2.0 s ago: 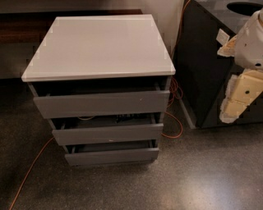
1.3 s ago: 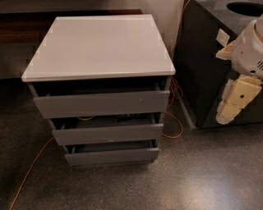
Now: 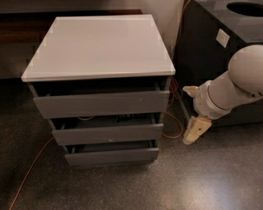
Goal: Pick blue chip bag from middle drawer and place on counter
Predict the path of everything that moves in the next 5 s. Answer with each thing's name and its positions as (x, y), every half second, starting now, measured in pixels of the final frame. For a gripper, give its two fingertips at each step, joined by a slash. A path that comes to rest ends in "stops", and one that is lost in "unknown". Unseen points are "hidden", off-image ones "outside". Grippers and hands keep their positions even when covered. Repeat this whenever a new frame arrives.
robot gripper: (184, 89)/(186, 143) (174, 97)/(178, 148) (166, 103)/(171, 151) (161, 106)/(166, 153) (146, 114)/(150, 157) (136, 118)/(142, 158) (131, 121)/(138, 159) (130, 120)/(136, 156) (129, 117)/(133, 151) (127, 117)/(130, 145) (125, 123)/(125, 137)

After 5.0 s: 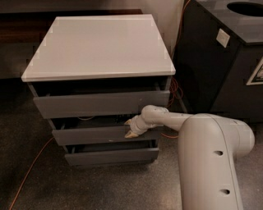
blue chip bag: (130, 114) (129, 115) (129, 116) (130, 119) (130, 121) (130, 124) (129, 126) stops
gray drawer: (108, 123) (108, 124) (108, 124) (108, 127) (108, 129) (108, 132) (107, 135) stops
white paper bowl: (87, 112) (86, 113) (86, 114) (86, 116) (85, 119) (85, 123) (84, 126) stops
robot gripper: (125, 123)/(125, 137) (125, 125)/(125, 137) (125, 126)/(125, 137) (125, 129)/(125, 141) (125, 133)/(126, 144) (125, 137)/(126, 147) (125, 142)/(126, 149) (125, 144)/(126, 148) (127, 150)/(128, 152) (129, 152)/(130, 154) (131, 145)/(131, 148)

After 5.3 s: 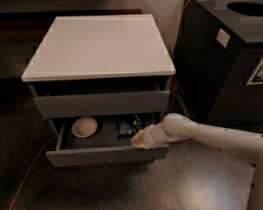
blue chip bag: (131, 128) (131, 128) (131, 128) (131, 128) (131, 128) (130, 131) (131, 134) (131, 139) (131, 143) stops
gray drawer: (108, 137) (108, 137) (108, 137) (108, 137) (108, 137) (108, 139) (108, 142) (107, 146) (107, 150) stops
white paper bowl: (85, 127) (85, 127) (85, 127) (85, 127) (85, 127) (84, 131) (84, 133) (83, 138) (83, 142) stops
robot gripper: (131, 141)/(132, 144) (130, 138)/(130, 141) (129, 137)/(129, 139) (127, 139)/(128, 142) (126, 140)/(127, 143) (126, 144)/(127, 147) (126, 148)/(127, 151) (125, 154)/(126, 157) (125, 160)/(126, 163) (124, 162)/(125, 166) (125, 160)/(126, 162)

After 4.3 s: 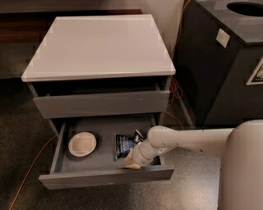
blue chip bag: (131, 145) (131, 145) (131, 145) (131, 145) (131, 145) (131, 145) (131, 145) (132, 145) (135, 144) (136, 140) (137, 136)
robot gripper: (124, 163)/(125, 167) (125, 160)/(126, 163) (125, 154)/(125, 157) (124, 148)/(125, 151) (126, 134)/(127, 159) (128, 131)/(129, 162) (128, 132)/(128, 161) (127, 138)/(127, 157) (129, 141)/(129, 150) (131, 136)/(130, 145) (132, 131)/(131, 141)

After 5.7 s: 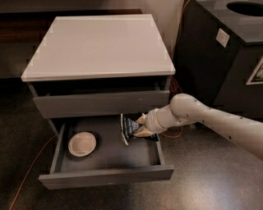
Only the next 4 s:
blue chip bag: (139, 129) (142, 118) (146, 105) (146, 90) (147, 78) (149, 68) (147, 56) (143, 52) (138, 49)
robot gripper: (134, 124)/(134, 135) (138, 113)/(137, 125) (143, 98)/(143, 111) (144, 81)/(144, 96) (145, 68)/(145, 83) (147, 55)/(147, 72) (147, 44)/(148, 61) (143, 40)/(144, 56) (138, 37)/(139, 52)

